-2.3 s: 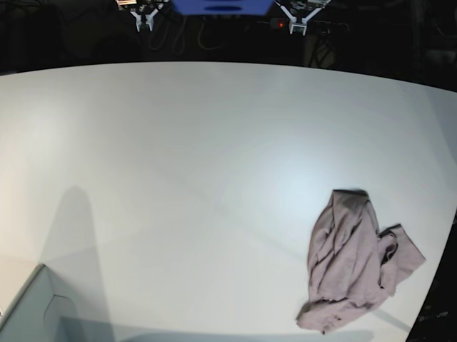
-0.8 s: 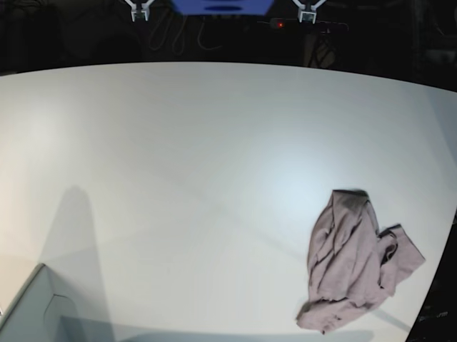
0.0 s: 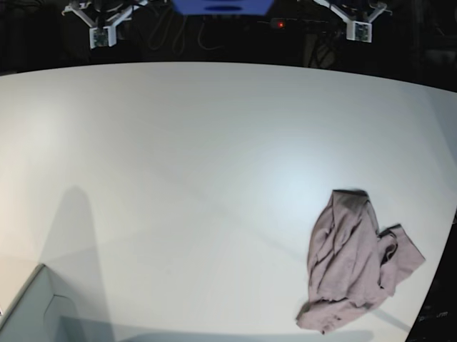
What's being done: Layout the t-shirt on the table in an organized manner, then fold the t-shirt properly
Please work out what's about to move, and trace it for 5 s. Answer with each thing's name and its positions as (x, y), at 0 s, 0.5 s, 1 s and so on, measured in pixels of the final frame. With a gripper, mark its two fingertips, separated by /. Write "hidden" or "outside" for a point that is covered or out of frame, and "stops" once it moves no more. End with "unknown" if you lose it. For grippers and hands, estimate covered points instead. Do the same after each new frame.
mauve t-shirt: (353, 264) (353, 264) (353, 264) (353, 264) (353, 264) (350, 252) (361, 217) (371, 197) stops
robot's left gripper: (334, 36)/(334, 36) (353, 93)/(324, 91) (346, 114)/(319, 114) (373, 178)/(348, 185) (375, 207)/(353, 216) (343, 200)/(341, 200) (388, 145)/(386, 145) (424, 130)/(408, 139) (382, 196)/(367, 205) (370, 194)/(345, 208) (354, 200)/(345, 203)
robot's right gripper: (125, 37)/(124, 37) (135, 68)/(134, 68) (155, 77)/(136, 77) (150, 72)/(129, 74) (148, 67)/(127, 69) (148, 68)/(127, 70) (157, 102)/(135, 104) (187, 99)/(165, 105) (184, 98)/(162, 104) (183, 92)/(161, 98) (183, 92)/(161, 97)

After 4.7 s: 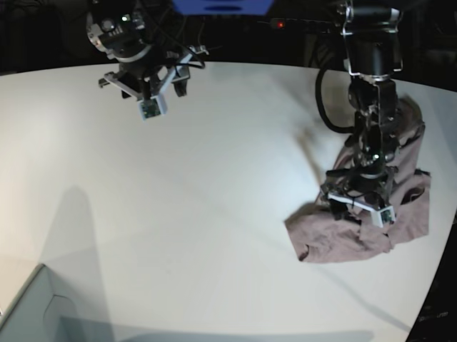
mauve t-shirt: (371, 195) (371, 195) (371, 195) (371, 195) (371, 195) (357, 201) (293, 213) (258, 191) (246, 184) stops
robot's left gripper: (366, 201)/(337, 213) (357, 184)/(357, 184) (371, 207)/(363, 211) (372, 190)/(339, 206) (352, 196)/(351, 197) (315, 261)/(314, 262) (142, 242)/(141, 242) (117, 209)/(91, 193) (298, 222)/(256, 222) (348, 153)/(316, 165) (335, 162)/(325, 166)
robot's right gripper: (183, 92)/(161, 98) (183, 91)/(161, 97) (183, 91)/(161, 97) (182, 91)/(161, 97) (180, 94)/(158, 100) (126, 111)/(105, 113) (76, 103)/(56, 100) (77, 93)/(58, 90) (82, 100)/(63, 97) (104, 105)/(84, 103) (104, 106)/(84, 104)

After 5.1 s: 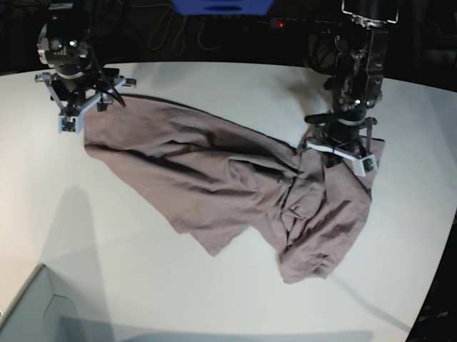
mauve t-shirt: (246, 184) (246, 184) (246, 184) (243, 184) (240, 192) (239, 201) (239, 204) (240, 203) (243, 201) (255, 190) (265, 185)
robot's left gripper: (331, 162)/(329, 163) (340, 157)/(320, 164) (334, 156)/(318, 163) (332, 208)/(331, 208) outside outside (338, 259)/(313, 263) (387, 177)/(368, 186) (374, 187)/(373, 187) (412, 139)/(411, 139) (421, 113)/(421, 113)
robot's right gripper: (104, 106)/(84, 104) (104, 106)/(84, 104) (104, 106)/(83, 104) (103, 107)/(83, 105) (100, 114)/(80, 112) (102, 116)/(82, 114) (106, 117)/(85, 115) (107, 118)/(81, 115) (107, 116)/(81, 113) (107, 106)/(83, 103) (116, 130)/(92, 128)

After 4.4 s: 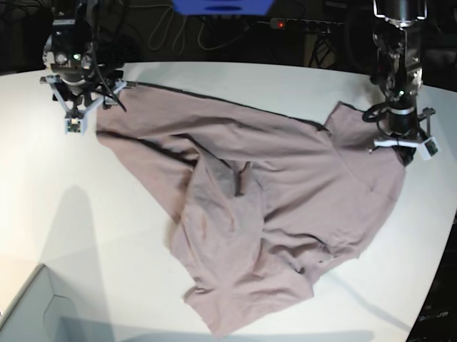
mauve t-shirt: (253, 191) (263, 186) (272, 181) (278, 177) (272, 175) (266, 172) (266, 172) (266, 172) (266, 172) (252, 173) (241, 173)
robot's left gripper: (407, 159)/(407, 159) (422, 114)/(422, 114) (421, 113)/(421, 114) (420, 110)/(420, 111) (417, 109)/(417, 110) (407, 107)/(407, 108) (407, 108)/(407, 109) stops
robot's right gripper: (108, 104)/(84, 102) (117, 120)/(93, 119) (159, 179)/(135, 184) (186, 175)/(163, 179) (133, 184)/(132, 184) (51, 183)/(50, 182) (122, 194)/(113, 194) (162, 213)/(138, 217) (161, 202)/(138, 205) (113, 197)/(112, 197) (54, 203)/(54, 203)

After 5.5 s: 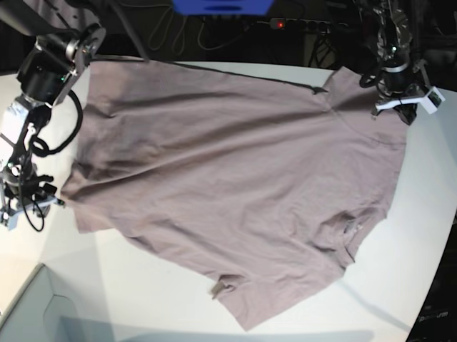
mauve t-shirt: (239, 173) (239, 173) (239, 173) (240, 173) (240, 173) (242, 171) (245, 182) (247, 195) (253, 210) (258, 256) (255, 281)
robot's left gripper: (409, 121)/(408, 122) (425, 115)/(407, 135) (415, 138)/(396, 155) (404, 143)/(401, 145) (411, 149)/(410, 150) (420, 144)/(419, 145) (422, 144)/(421, 145) (445, 168)/(444, 169) outside outside outside
robot's right gripper: (46, 213)/(32, 206) (66, 173)/(43, 164) (98, 116)/(73, 112) (100, 93)/(75, 89) (116, 83)/(91, 81) (122, 86)/(98, 83) (109, 82)/(108, 82) (75, 127)/(74, 127) (44, 181)/(43, 181) (33, 285)/(32, 285) outside

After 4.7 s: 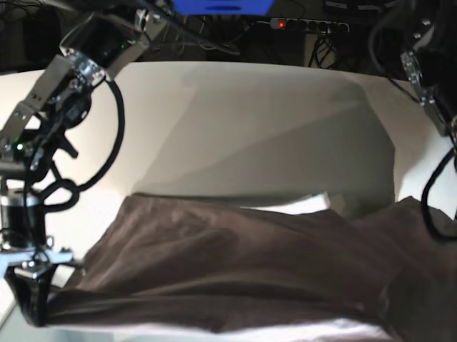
mauve t-shirt: (261, 274) (252, 285) (243, 285) (235, 271) (230, 268) (234, 269) (234, 269) (234, 269) (234, 269) (259, 228) (277, 210)
robot's left gripper: outside outside outside outside outside (403, 312)/(372, 328) (374, 195)/(348, 213) (349, 194)/(325, 207) (332, 194)/(332, 195) (401, 155)/(401, 155) (400, 146)/(400, 146)
robot's right gripper: (34, 320)/(33, 319) outside outside outside outside (93, 293)/(72, 286) (87, 232)/(63, 230) (106, 183)/(79, 185) (100, 179)/(73, 179) (96, 199)/(71, 195) (133, 173)/(107, 176)

